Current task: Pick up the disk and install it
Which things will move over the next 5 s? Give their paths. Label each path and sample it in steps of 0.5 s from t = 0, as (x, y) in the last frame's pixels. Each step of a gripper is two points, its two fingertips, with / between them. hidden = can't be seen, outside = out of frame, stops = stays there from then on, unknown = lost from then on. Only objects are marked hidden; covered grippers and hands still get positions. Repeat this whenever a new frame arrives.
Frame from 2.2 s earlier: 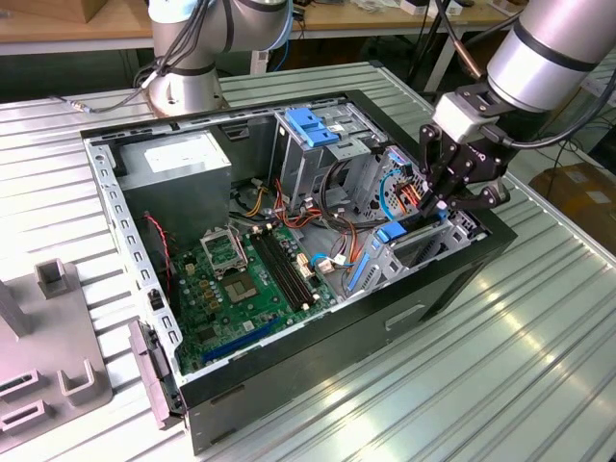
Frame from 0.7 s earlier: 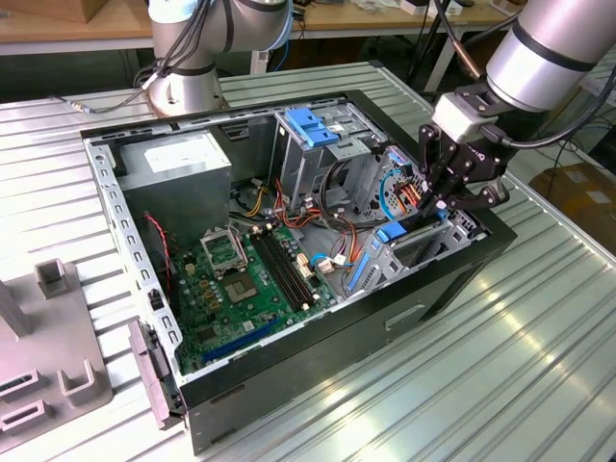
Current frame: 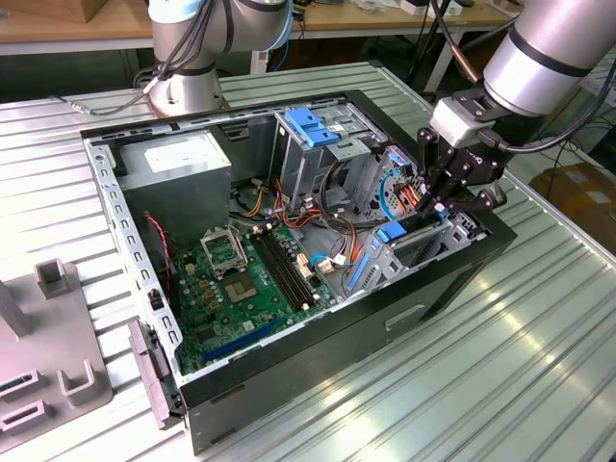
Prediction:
gripper: (425, 208)/(428, 211) (424, 209)/(427, 213) (424, 207)/(429, 213) (429, 205)/(430, 207) (430, 205)/(430, 205) (430, 205)/(430, 205) (431, 203)/(431, 204) (434, 198)/(434, 198) (427, 186)/(427, 186) (422, 173)/(422, 173) (412, 160)/(412, 160)

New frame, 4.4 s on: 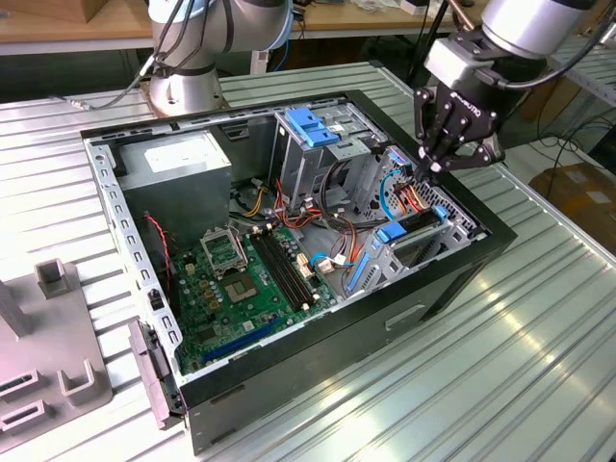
gripper: (423, 175)/(423, 175) (415, 163)/(415, 164) (411, 156)/(411, 156) (413, 159)/(413, 159) (405, 157)/(405, 157) (398, 154)/(412, 165) (396, 154)/(410, 165) (400, 162)/(414, 171) (406, 170)/(409, 172) (407, 172)/(411, 174) (415, 182)/(419, 185)

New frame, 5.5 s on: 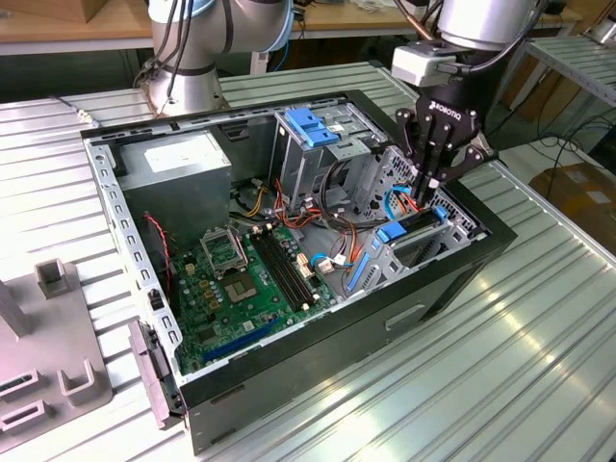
gripper: (421, 194)/(425, 197) (417, 196)/(420, 198) (417, 199)/(421, 202) (419, 204)/(422, 207) stops

